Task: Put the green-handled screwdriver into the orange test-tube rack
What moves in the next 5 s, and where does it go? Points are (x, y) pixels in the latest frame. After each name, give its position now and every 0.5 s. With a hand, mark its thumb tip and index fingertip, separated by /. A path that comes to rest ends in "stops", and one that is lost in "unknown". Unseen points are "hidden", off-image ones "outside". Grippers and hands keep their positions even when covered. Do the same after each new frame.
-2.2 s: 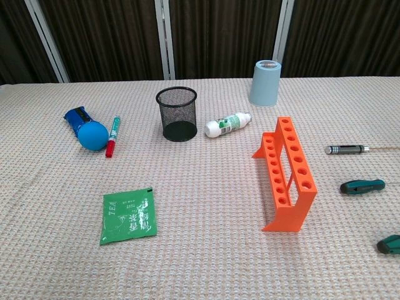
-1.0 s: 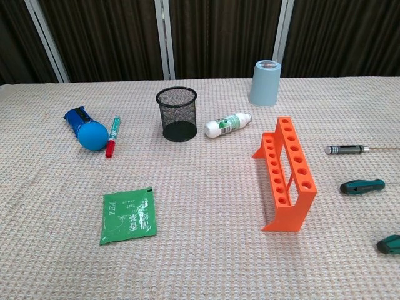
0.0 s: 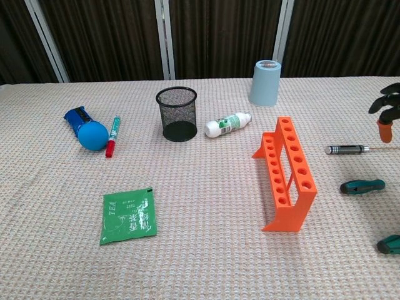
green-handled screwdriver: (365, 186) (365, 186) (365, 186) (363, 184) (363, 184) (364, 186) (364, 185) (367, 184) (358, 166) (345, 128) (337, 82)
five-fingered robot hand: (399, 157)/(387, 141) (380, 177)/(363, 163) (361, 187)/(346, 175) (352, 185)/(341, 180) (355, 189)/(341, 180) (359, 194)/(342, 180) (359, 194)/(345, 180) (363, 192)/(349, 179) (354, 173)/(344, 157) (341, 127)/(334, 109) (338, 77)/(331, 59)

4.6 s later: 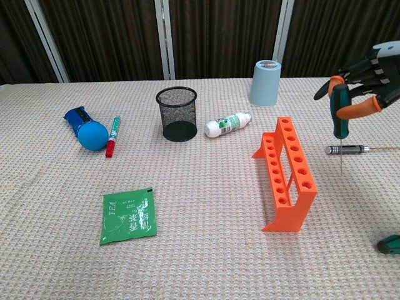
green-handled screwdriver: (341, 118) (336, 70) (319, 72) (310, 80) (309, 79) (309, 82) (314, 82) (315, 89) (308, 109) (303, 128) (293, 131)
five-fingered robot hand: (338, 114)/(332, 95) (338, 64)/(331, 46) (320, 67)/(315, 50) (309, 74)/(306, 58) (308, 74)/(305, 59) (308, 78)/(305, 62) (314, 79)/(310, 61) (314, 87)/(310, 69) (307, 107)/(303, 88) (301, 127)/(298, 108) (303, 138)/(283, 104)

